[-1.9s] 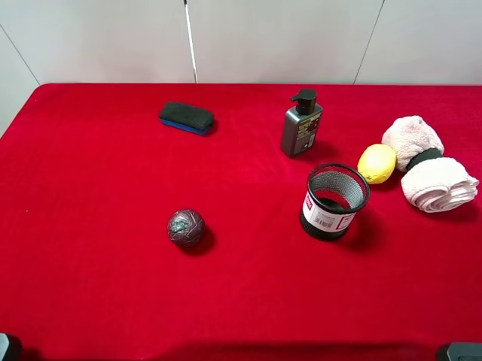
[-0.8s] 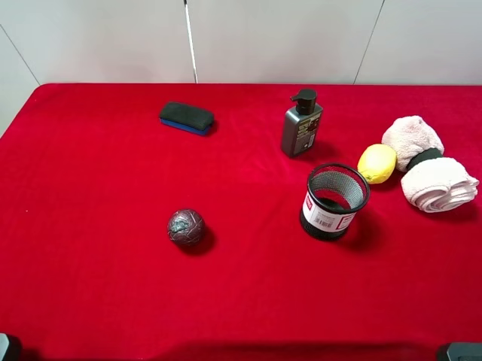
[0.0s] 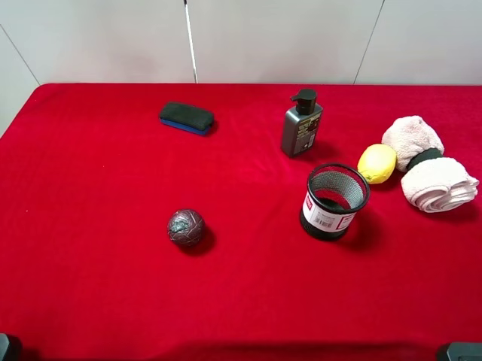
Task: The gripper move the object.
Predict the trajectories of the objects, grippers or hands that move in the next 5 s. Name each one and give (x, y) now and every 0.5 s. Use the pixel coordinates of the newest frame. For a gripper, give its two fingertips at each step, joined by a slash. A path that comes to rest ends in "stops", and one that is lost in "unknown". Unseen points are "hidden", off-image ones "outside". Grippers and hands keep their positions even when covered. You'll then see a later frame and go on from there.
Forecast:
black robot gripper: outside (13, 190)/(17, 174) (98, 201)/(104, 189) (142, 223)/(150, 211) (173, 236)/(184, 223) (182, 240)/(198, 223) (180, 241)/(199, 220) (179, 241)/(198, 219) (180, 239)/(196, 220) (183, 235)/(192, 221) (183, 235)/(192, 221)

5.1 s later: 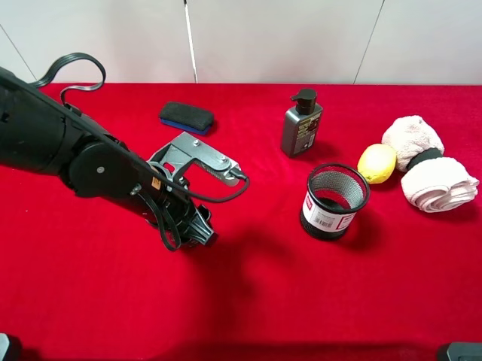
dark purple textured ball: (186, 227) (188, 224) (179, 200) (170, 167) (162, 140) (168, 136) (174, 132) (170, 141) (170, 147) stops
black robot gripper: (183, 235)/(192, 221) (186, 232)/(194, 218) (178, 206)/(185, 193) (170, 173)/(176, 160) (163, 147)/(169, 133) (170, 143)/(174, 129) (176, 138)/(179, 125) (173, 149)/(175, 134) (173, 154)/(175, 140) stops

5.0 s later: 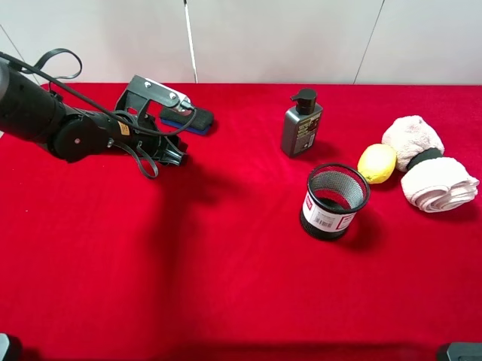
black robot gripper: (173, 154)/(176, 139) (173, 156)/(181, 136) (174, 155)/(185, 136) (177, 149)/(185, 133) (155, 141)/(163, 127) (89, 165)/(95, 151) (20, 210)/(28, 195) outside outside outside outside

